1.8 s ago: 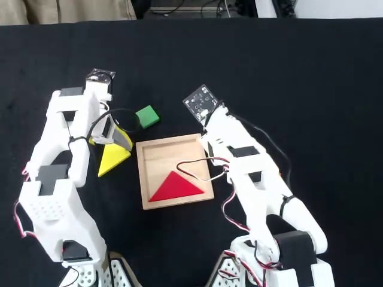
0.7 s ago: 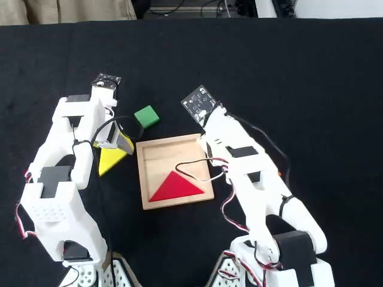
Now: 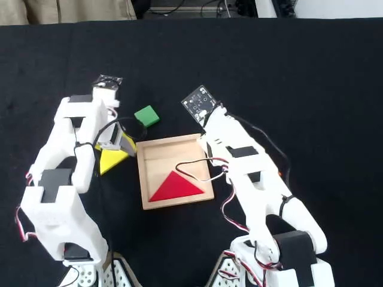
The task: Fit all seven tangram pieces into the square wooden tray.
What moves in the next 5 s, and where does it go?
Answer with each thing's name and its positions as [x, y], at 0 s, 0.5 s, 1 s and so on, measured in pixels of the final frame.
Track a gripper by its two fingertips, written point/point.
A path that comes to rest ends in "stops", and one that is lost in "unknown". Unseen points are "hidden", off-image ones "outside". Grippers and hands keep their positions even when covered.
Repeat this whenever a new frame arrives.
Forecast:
large yellow triangle: [112, 152] [112, 152] [112, 152] [112, 152] [111, 153] [112, 153] [112, 153] [147, 157] [162, 158] [160, 162] [158, 165]
left gripper: [99, 149]/[135, 155] [100, 149]/[135, 156] [101, 149]/[135, 156] [102, 149]/[135, 157] [102, 150]/[132, 156] [102, 150]/[133, 156] [102, 151]/[134, 156] [136, 155]/[168, 155] [149, 157]/[177, 155] [149, 154]/[176, 154] [149, 151]/[175, 153]
right gripper: [214, 150]/[229, 139] [214, 150]/[229, 139] [214, 150]/[229, 139] [214, 150]/[229, 139] [214, 150]/[229, 139] [214, 150]/[229, 139] [214, 150]/[229, 139] [224, 146]/[239, 137] [235, 143]/[252, 136] stops

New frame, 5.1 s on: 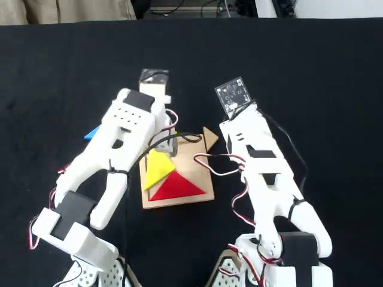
large yellow triangle: [157, 166] [156, 170] [156, 172] [154, 173] [152, 175] stops
large red triangle: [177, 188] [177, 188] [178, 188] [176, 189] [171, 192] stops
left gripper: [149, 151]/[175, 152] [148, 160]/[170, 162] [151, 161]/[170, 163] [157, 161]/[174, 163] [157, 169]/[172, 172] [146, 157]/[164, 159] [106, 133]/[129, 129] [89, 150]/[107, 144] [93, 153]/[112, 149] [95, 155]/[114, 151] [95, 155]/[115, 152]
right gripper: [235, 143]/[252, 136] [235, 143]/[252, 136] [235, 143]/[252, 136] [235, 143]/[252, 136] [235, 143]/[252, 136] [235, 143]/[252, 136] [237, 144]/[254, 135] [246, 149]/[262, 136] [258, 160]/[268, 146] [269, 169]/[276, 153] [279, 175]/[284, 159]

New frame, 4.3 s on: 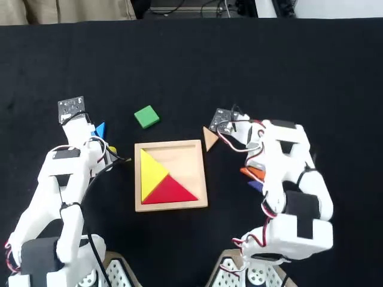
large yellow triangle: [151, 175] [151, 175] [151, 175] [151, 175] [152, 167] [152, 161] [152, 162] [150, 165] stops
square wooden tray: [171, 176] [171, 176] [171, 176] [171, 176] [171, 166] [171, 160] [171, 161] [170, 164] stops
large red triangle: [169, 193] [169, 193] [169, 193] [169, 193] [171, 182] [172, 176] [171, 177] [169, 181] stops
green square: [147, 117] [147, 117] [147, 117] [147, 117] [146, 110] [145, 105] [145, 106] [145, 108] stops
small light blue triangle: [97, 133] [97, 133] [97, 133] [97, 133] [97, 127] [97, 123] [97, 124] [97, 125] stops
small tan triangle: [209, 139] [209, 139] [209, 139] [209, 139] [207, 128] [205, 121] [206, 123] [206, 127] stops
orange parallelogram: [260, 174] hidden hidden hidden hidden hidden hidden [259, 158] stops
dark blue triangle: [266, 187] [266, 187] [266, 187] [266, 187] hidden hidden [264, 169] [264, 174] stops
black table cloth: [191, 153] [191, 153] [191, 153] [191, 153] [191, 144] [191, 138] [191, 139] [190, 142] stops
left gripper: [95, 155]/[114, 151] [95, 155]/[115, 152] [96, 155]/[115, 152] [96, 155]/[116, 152] [96, 155]/[116, 152] [96, 155]/[116, 152] [96, 155]/[116, 152] [96, 155]/[116, 152] [96, 155]/[116, 152] [90, 150]/[110, 147] [82, 145]/[103, 142]
right gripper: [264, 167]/[272, 151] [275, 173]/[281, 157] [285, 179]/[290, 162] [281, 183]/[284, 167] [266, 170]/[269, 155] [263, 163]/[265, 148] [281, 169]/[281, 153] [283, 186]/[284, 170] [274, 212]/[276, 196] [275, 192]/[282, 179] [279, 160]/[292, 150]

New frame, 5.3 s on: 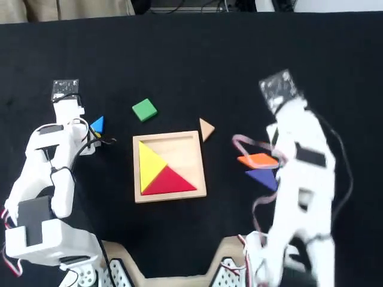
orange parallelogram: [259, 161] [259, 161] [259, 161] [258, 161] [258, 162] [257, 162] [256, 162] [256, 163] [255, 162] [251, 161] [244, 157]
left gripper: [78, 141]/[99, 139] [77, 152]/[97, 155] [80, 157]/[99, 164] [82, 157]/[101, 163] [85, 156]/[105, 161] [105, 155]/[126, 156] [92, 164]/[114, 161] [87, 168]/[109, 164] stops
right gripper: [281, 141]/[299, 133] [279, 135]/[294, 127] [280, 141]/[293, 130] [282, 153]/[293, 140] [282, 170]/[291, 155] [266, 175]/[278, 159] [255, 177]/[270, 158] [253, 175]/[266, 155] [253, 172]/[265, 153] [253, 169]/[264, 151] [244, 164]/[257, 149]

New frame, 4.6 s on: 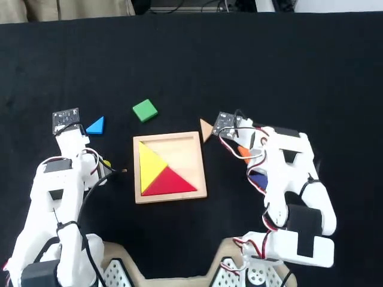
orange parallelogram: [251, 160] [242, 157] [233, 153] [230, 153] [230, 156] [230, 158] [229, 159] [229, 164] [227, 164] [226, 164] hidden
right gripper: [253, 168]/[264, 151] [242, 163]/[255, 148] [231, 157]/[246, 146] [225, 157]/[241, 146] [224, 159]/[240, 148] [223, 161]/[238, 150] [222, 162]/[237, 150] [221, 169]/[235, 156] [219, 171]/[233, 157] [218, 174]/[232, 158] [218, 174]/[231, 159]

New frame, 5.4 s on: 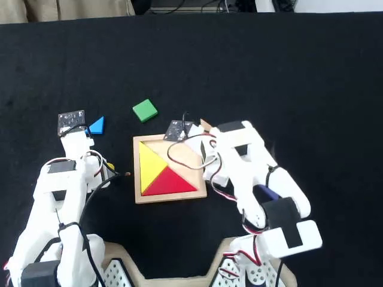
orange parallelogram: hidden hidden [227, 165] [231, 159] [235, 153] [238, 146] [238, 146] [238, 146] [242, 148] [246, 150] [246, 150]
right gripper: [217, 176]/[231, 160] [223, 173]/[237, 157] [229, 169]/[244, 153] [229, 163]/[245, 149] [230, 157]/[246, 146] [230, 151]/[247, 142] [230, 151]/[247, 142] [231, 151]/[247, 142] [234, 153]/[251, 143] [238, 155]/[255, 145] [239, 155]/[255, 145]

